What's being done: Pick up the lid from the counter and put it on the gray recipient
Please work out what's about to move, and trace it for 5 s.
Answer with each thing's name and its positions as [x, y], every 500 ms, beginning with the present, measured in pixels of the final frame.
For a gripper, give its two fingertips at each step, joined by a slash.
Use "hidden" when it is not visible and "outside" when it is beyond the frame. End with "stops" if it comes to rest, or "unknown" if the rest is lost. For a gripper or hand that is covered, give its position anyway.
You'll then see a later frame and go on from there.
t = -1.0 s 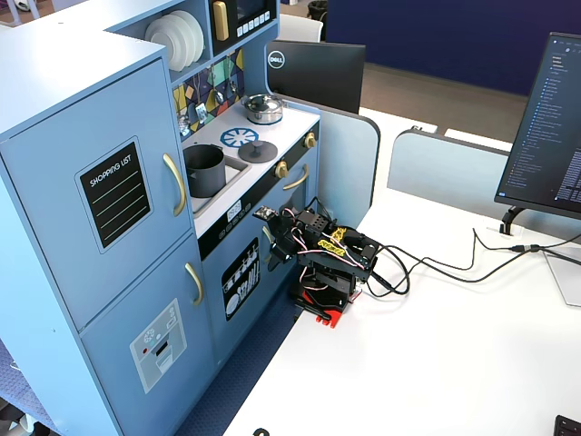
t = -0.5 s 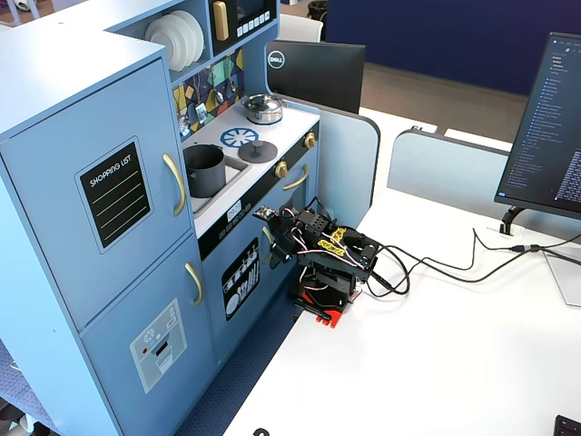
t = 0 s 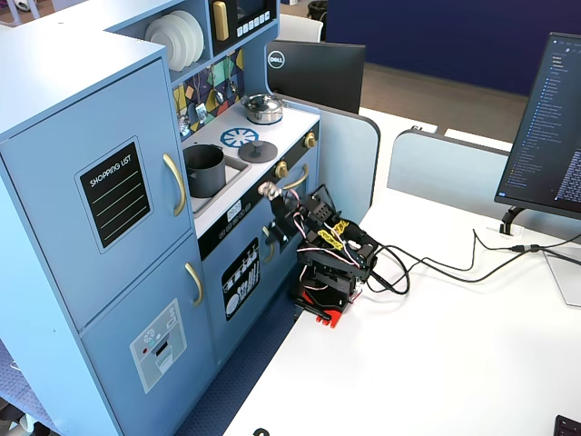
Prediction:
gray round lid: [258, 151] [258, 151] [258, 151] [258, 151] [258, 151] [259, 151] [263, 150] [259, 142] [251, 130] [228, 134] [208, 144]
black robot gripper: [267, 245]/[264, 236] [253, 182]/[253, 175] [256, 157]/[258, 151] [256, 154]/[262, 151] [248, 154]/[262, 148] [246, 153]/[263, 146] [254, 149]/[264, 144] [253, 140]/[260, 136] [246, 127]/[252, 123] [222, 131]/[229, 127] [202, 142]/[208, 137]

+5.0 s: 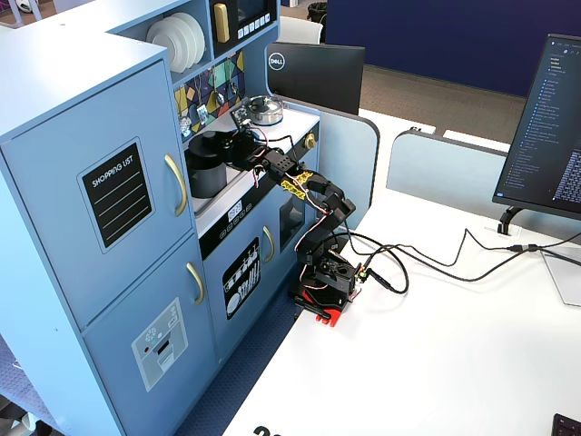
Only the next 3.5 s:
gray round lid: [208, 144] [205, 150] [202, 154] stops
black robot gripper: [202, 142]/[208, 136] [198, 149]/[204, 143] [194, 153]/[201, 147] [190, 159]/[204, 146] [192, 162]/[208, 144] [232, 193]/[237, 183] [252, 226]/[253, 218] [266, 261]/[263, 253]

